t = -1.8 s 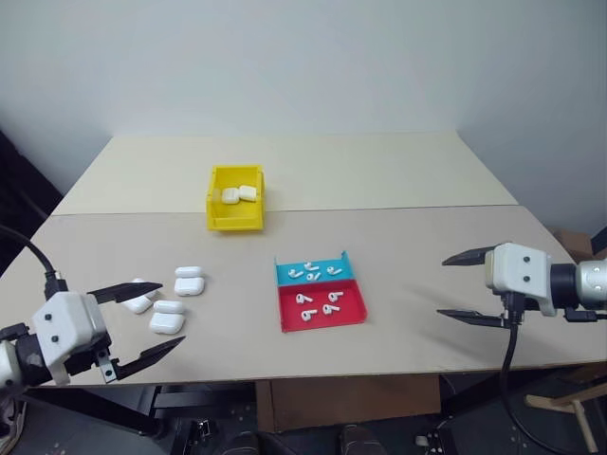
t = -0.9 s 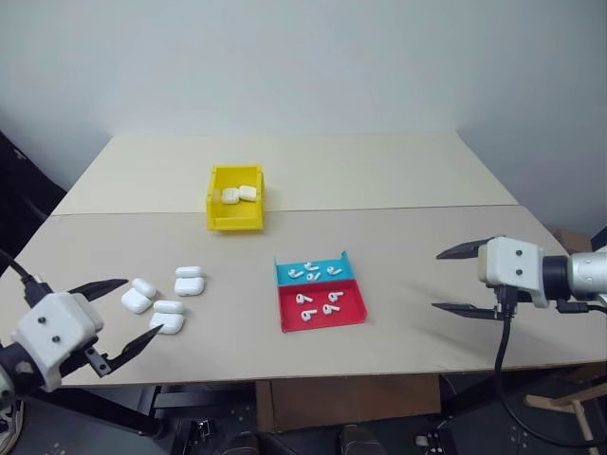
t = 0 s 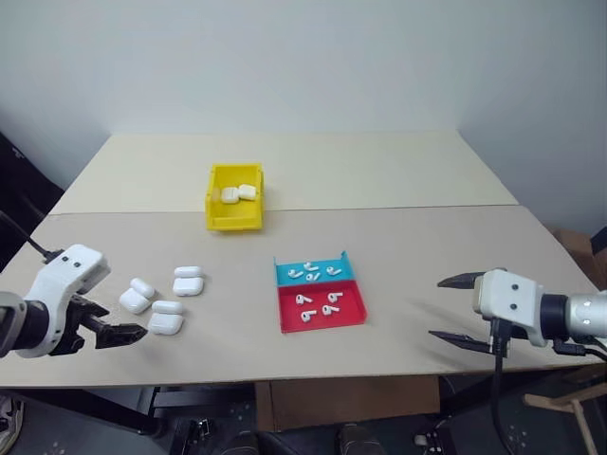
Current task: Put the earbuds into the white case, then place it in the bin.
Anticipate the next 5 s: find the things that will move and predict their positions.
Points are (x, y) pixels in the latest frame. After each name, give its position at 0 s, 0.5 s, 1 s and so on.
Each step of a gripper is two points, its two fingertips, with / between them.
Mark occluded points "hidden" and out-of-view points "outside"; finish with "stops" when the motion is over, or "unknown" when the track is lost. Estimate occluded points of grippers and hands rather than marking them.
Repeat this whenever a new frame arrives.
white earbud case: (168, 318) (168, 318) (168, 318) (168, 318) (171, 316) (174, 314) (181, 297) (217, 236) (259, 266) (247, 300) (246, 312)
left gripper: (108, 311)/(148, 331) (138, 318)/(173, 339) (147, 318)/(181, 342) (153, 315)/(185, 338) (159, 309)/(191, 329) (163, 308)/(193, 324) (168, 292)/(196, 307) (204, 228)/(236, 252) (249, 251)/(278, 281) (241, 284)/(267, 318) (243, 295)/(266, 331)
right gripper: (437, 284)/(428, 331) (429, 277)/(420, 322) (431, 289)/(421, 334) (434, 296)/(422, 341) (434, 296)/(422, 340) (434, 294)/(422, 339) (433, 287)/(421, 331) (432, 259)/(418, 304) (401, 264)/(404, 312) (357, 279)/(356, 311) (345, 291)/(345, 315)

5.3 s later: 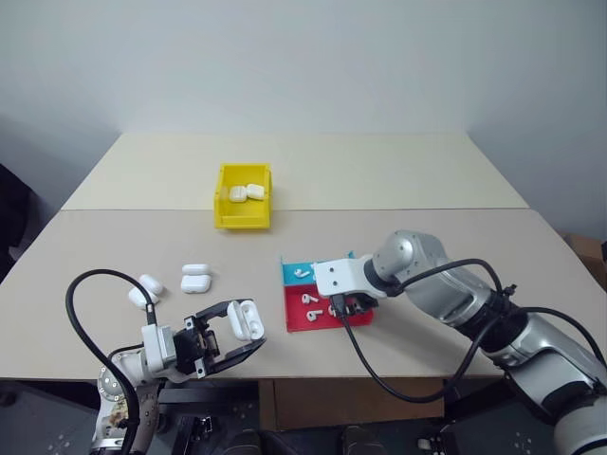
white earbud case: (246, 319) (247, 318) (249, 316) (259, 304) (272, 288) (280, 282) (281, 282) (283, 283) (283, 285) (274, 297) (247, 327)
white earbud: (335, 310) hidden hidden hidden (298, 202) (300, 215) (295, 236) (290, 257) (287, 270) (278, 286) (252, 315)
left gripper: (244, 301)/(266, 338) (244, 300)/(266, 336) (245, 299)/(267, 333) (255, 286)/(278, 324) (267, 270)/(292, 313) (275, 261)/(300, 308) (276, 262)/(302, 310) (277, 262)/(304, 312) (276, 265)/(302, 314) (269, 276)/(290, 323) (246, 305)/(266, 350)
right gripper: (338, 299)/(339, 318) (333, 303)/(334, 318) (333, 305)/(334, 316) (319, 264)/(318, 276) (302, 211)/(297, 229) (296, 204)/(292, 224) (291, 225)/(288, 245) (285, 246)/(284, 266) (288, 252)/(288, 280) (307, 245)/(305, 285) (333, 236)/(334, 263)

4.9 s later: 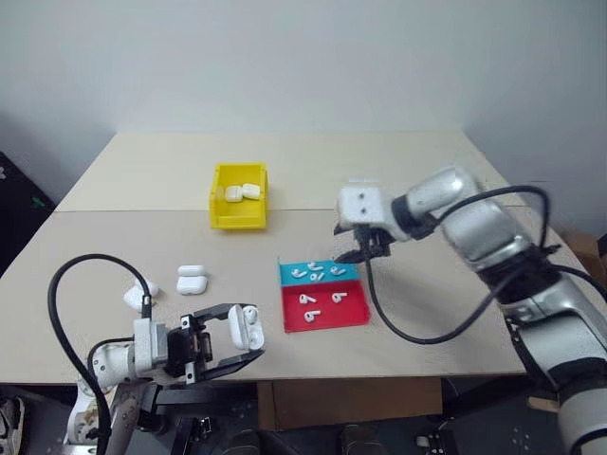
white earbud case: (246, 327) (253, 327) (254, 331) (253, 328) (256, 328) (258, 316) (261, 295) (276, 264) (295, 245) (295, 248) (294, 250)
white earbud: (250, 315) (256, 315) (256, 318) (255, 315) (258, 315) (259, 304) (262, 284) (278, 253) (297, 234) (296, 238) (297, 240)
white earbud: (334, 271) (334, 271) (334, 271) hidden hidden hidden (315, 174) (320, 174) (308, 215) (297, 241) (299, 248)
left gripper: (245, 305)/(265, 351) (250, 306)/(272, 349) (250, 310)/(274, 352) (249, 307)/(273, 348) (251, 307)/(276, 348) (252, 296)/(277, 335) (254, 277)/(280, 315) (270, 247)/(296, 285) (288, 229)/(315, 266) (288, 232)/(315, 270) (288, 234)/(314, 272)
right gripper: (334, 232)/(335, 261) (328, 249)/(331, 270) (330, 261)/(333, 277) (331, 264)/(333, 277) (332, 266)/(333, 276) (327, 237)/(326, 248) (318, 188)/(315, 201) (318, 168)/(314, 183) (306, 208)/(302, 224) (295, 233)/(292, 249) (298, 241)/(293, 257)

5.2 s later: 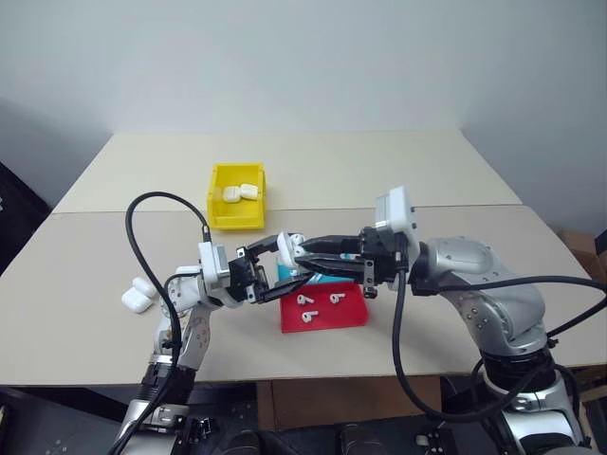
white earbud case: (294, 251) (294, 252) (294, 253) (296, 249) (302, 240) (306, 240) (307, 240) (309, 239) (308, 245) (277, 198) (253, 173)
white earbud: (298, 241) (298, 242) (297, 242) (297, 238) (302, 230) (307, 230) (307, 232) hidden hidden hidden hidden
white earbud: (300, 251) (302, 255) (303, 260) (305, 255) (311, 245) (315, 244) (315, 245) hidden hidden hidden hidden
left gripper: (288, 235)/(314, 273) (288, 236)/(314, 274) (288, 236)/(314, 274) (290, 232)/(315, 270) (295, 225)/(317, 261) (299, 225)/(319, 261) (299, 227)/(319, 263) (300, 228)/(319, 264) (301, 232)/(320, 265) (264, 189)/(294, 210) (239, 171)/(269, 182)
right gripper: (299, 245)/(294, 260) (300, 248)/(295, 266) (305, 247)/(302, 275) (313, 249)/(313, 269) (304, 259)/(304, 264) (292, 263)/(291, 267) (294, 257)/(294, 261) (299, 254)/(298, 257) (309, 243)/(308, 247) (341, 216)/(340, 220) (355, 218)/(354, 221)

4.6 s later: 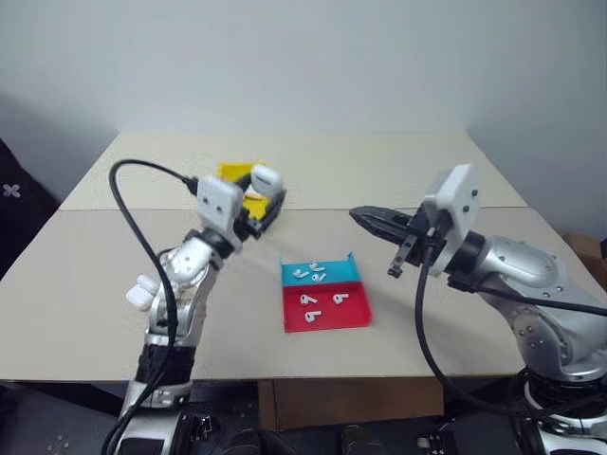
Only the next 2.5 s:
white earbud case: (267, 181) (249, 170) (245, 179) (251, 203) stops
left gripper: (252, 173)/(285, 191) (236, 170)/(265, 180) (225, 175)/(257, 180) (231, 195)/(266, 206) (218, 231)/(242, 264) (175, 272)/(197, 312)
right gripper: (350, 209)/(349, 213) (356, 220)/(356, 223) (361, 227)/(361, 231) (371, 245)/(370, 249) (399, 275)/(399, 279) (428, 280)/(428, 283)

